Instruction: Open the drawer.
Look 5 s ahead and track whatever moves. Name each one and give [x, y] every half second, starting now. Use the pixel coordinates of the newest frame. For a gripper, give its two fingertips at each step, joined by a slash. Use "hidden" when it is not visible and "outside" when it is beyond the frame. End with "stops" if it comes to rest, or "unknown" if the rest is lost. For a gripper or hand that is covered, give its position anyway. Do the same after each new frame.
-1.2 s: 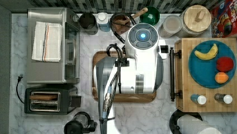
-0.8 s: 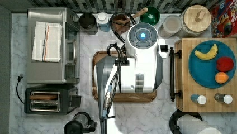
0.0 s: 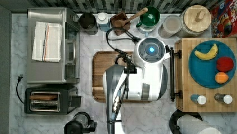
wooden drawer with black handle: [203, 75] [203, 75] [203, 75] [203, 75] [203, 75] [203, 75] [203, 75] [203, 75] [203, 75] [198, 75] [182, 75]
gripper: [149, 67]/[132, 61] [160, 74]/[143, 72] [176, 71]/[158, 72] [187, 68]/[169, 69] [184, 67]/[167, 69] [182, 68]/[165, 69] [178, 75]/[162, 76] [176, 77]/[160, 77] [175, 77]/[160, 75] [172, 76]/[157, 75] [152, 75]/[137, 74]

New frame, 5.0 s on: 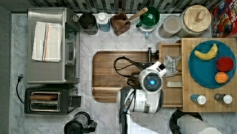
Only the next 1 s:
wooden drawer with black handle: [182, 75] [168, 75] [165, 75]
gripper: [152, 75]/[137, 74] [137, 72]/[122, 74] [135, 72]/[121, 73]

